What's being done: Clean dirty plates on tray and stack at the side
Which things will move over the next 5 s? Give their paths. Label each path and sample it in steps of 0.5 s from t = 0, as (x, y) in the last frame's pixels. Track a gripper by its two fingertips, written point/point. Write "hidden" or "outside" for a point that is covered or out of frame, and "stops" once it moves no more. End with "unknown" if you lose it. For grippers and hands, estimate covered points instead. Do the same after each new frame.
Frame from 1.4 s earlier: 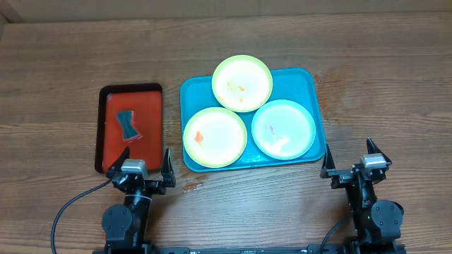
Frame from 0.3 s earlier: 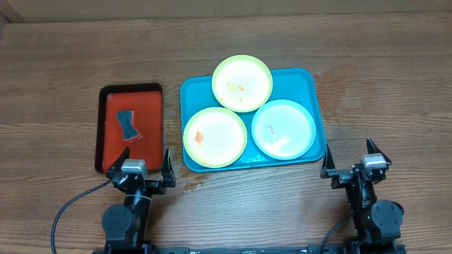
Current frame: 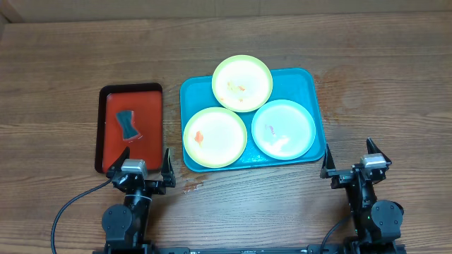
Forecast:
green and orange sponge: (129, 125) (129, 125) (129, 125) (129, 125) (129, 125) (128, 125) (126, 126) (127, 127) (128, 126) (116, 111) (124, 124)
robot's left gripper: (129, 149)/(166, 149) (131, 136)/(170, 147) (120, 105)/(162, 110) (105, 102)/(138, 86) (112, 121)/(140, 106) (122, 124)/(131, 119) (118, 136)/(145, 119) (130, 134)/(138, 129) (124, 130)/(133, 126) (113, 109)/(113, 108) (125, 128)/(125, 128)

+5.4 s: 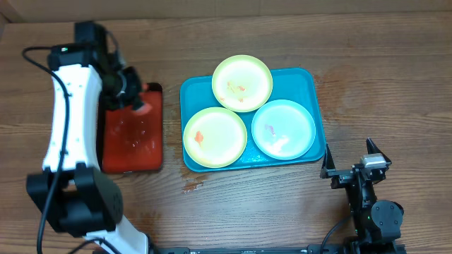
green and orange sponge: (141, 102) (213, 128) (215, 132) stops
robot's left gripper: (143, 100)/(144, 100) (215, 124)/(215, 124) (214, 135)/(224, 132) (206, 121)/(225, 116) (148, 102)/(181, 86) (150, 105)/(183, 90) (150, 105)/(183, 90) (150, 105)/(183, 90) (150, 105)/(183, 90) (153, 106)/(182, 92) (159, 107)/(183, 96)
robot's right gripper: (327, 143)/(367, 139) (327, 143)/(367, 139) (327, 143)/(367, 139) (327, 143)/(367, 139) (326, 142)/(366, 135) (316, 170)/(354, 137) (285, 112)/(304, 88) (241, 114)/(269, 113) (238, 114)/(255, 112) (239, 123)/(255, 120) (242, 124)/(258, 121)

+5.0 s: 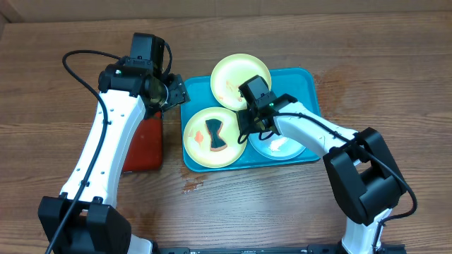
green and orange sponge: (216, 135) (216, 135) (216, 135) (216, 135) (216, 135) (213, 137) (195, 133) (212, 141) (201, 142) (168, 135) (132, 128)
robot's left gripper: (159, 107)/(183, 96) (159, 107)/(184, 96) (159, 108)/(183, 97) (181, 112)/(196, 107) (202, 133)/(219, 129) (211, 134)/(211, 134) (184, 132)/(184, 132) (217, 133)/(218, 133) (195, 138)/(195, 138) (161, 105)/(161, 104) (127, 123)/(127, 123)
robot's right gripper: (242, 124)/(258, 121) (233, 109)/(248, 105) (238, 124)/(252, 120) (242, 129)/(249, 127) (244, 129)/(247, 129) stops

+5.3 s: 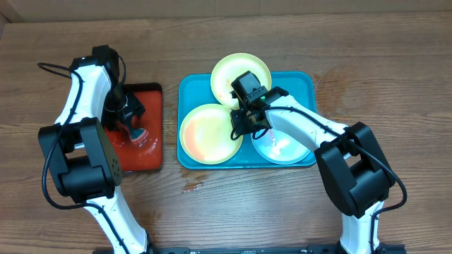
yellow plate: (211, 134) (215, 127) (224, 106) (228, 98) (229, 96) (255, 88) (285, 76) (315, 74) (347, 93) (356, 97) (356, 97)
robot's left gripper: (120, 130)/(138, 119) (105, 108)/(134, 89) (104, 108)/(134, 89) (104, 108)/(134, 89) (104, 108)/(134, 89) (104, 108)/(134, 88) (104, 108)/(134, 88) (104, 108)/(134, 88) (104, 108)/(134, 88) (104, 108)/(134, 88) (104, 103)/(133, 84)
robot's right gripper: (242, 127)/(242, 127) (243, 112)/(243, 112) (239, 92)/(239, 92) (242, 80)/(242, 80) (239, 85)/(239, 85) (231, 95)/(231, 94) (281, 78)/(281, 78) (362, 85)/(362, 85) (383, 111)/(384, 112) (374, 60)/(396, 76) (268, 55)/(295, 55)

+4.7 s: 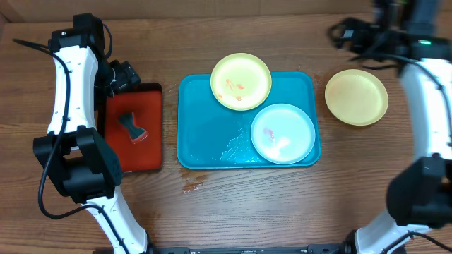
green and orange sponge: (132, 127) (132, 127) (132, 127) (132, 127) (132, 127) (132, 127) (132, 127) (132, 127) (133, 128) (126, 119) (133, 123)
yellow plate: (241, 82) (241, 82) (236, 94) (231, 105) (227, 112) (224, 113) (219, 111) (217, 110) (214, 109) (218, 112) (222, 113)
robot's left gripper: (104, 108)/(134, 88) (105, 103)/(134, 84) (110, 104)/(138, 84) (112, 104)/(138, 85) (111, 108)/(140, 89) (111, 111)/(141, 92) (116, 117)/(141, 103) (122, 139)/(142, 127) (128, 129)/(133, 127) (122, 117)/(122, 117) (127, 118)/(127, 118)
robot's right gripper: (319, 33)/(345, 40) (259, 70)/(282, 68) (261, 79)/(269, 79) (262, 93)/(262, 93) (249, 97)/(255, 96) (248, 101)/(255, 99) (248, 106)/(248, 106) (246, 108)/(246, 108) (243, 107)/(243, 107) (248, 110)/(248, 110) (252, 109)/(252, 109)

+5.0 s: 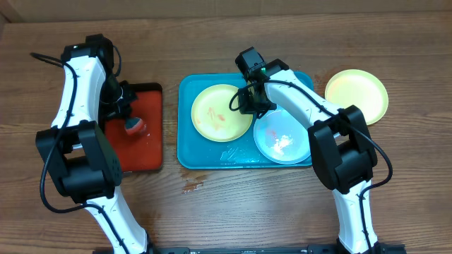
green and orange sponge: (133, 123) (172, 120) (208, 119) (208, 120) (207, 120) (204, 119) (198, 117) (189, 115) (198, 121) (202, 122) (189, 108)
yellow plate: (222, 113) (218, 113) (215, 112) (214, 113) (214, 113) (212, 114) (211, 114) (208, 114) (208, 115) (209, 115) (214, 113)
robot's left gripper: (127, 118)/(127, 118) (164, 103)/(165, 103) (207, 112)/(207, 112) (218, 106)/(218, 106) (209, 110)/(210, 110) (201, 105)/(201, 105) (213, 110)/(213, 110) (184, 111)/(184, 111) (193, 104)/(193, 104) (202, 120)/(203, 120) (178, 111)/(178, 111)
robot's right gripper: (252, 109)/(252, 109) (244, 109)/(245, 109) (243, 110)/(245, 110) (243, 110)/(245, 110) (243, 110)/(244, 110) (242, 111)/(244, 110) (242, 111)/(244, 111) (240, 112)/(241, 112) stops

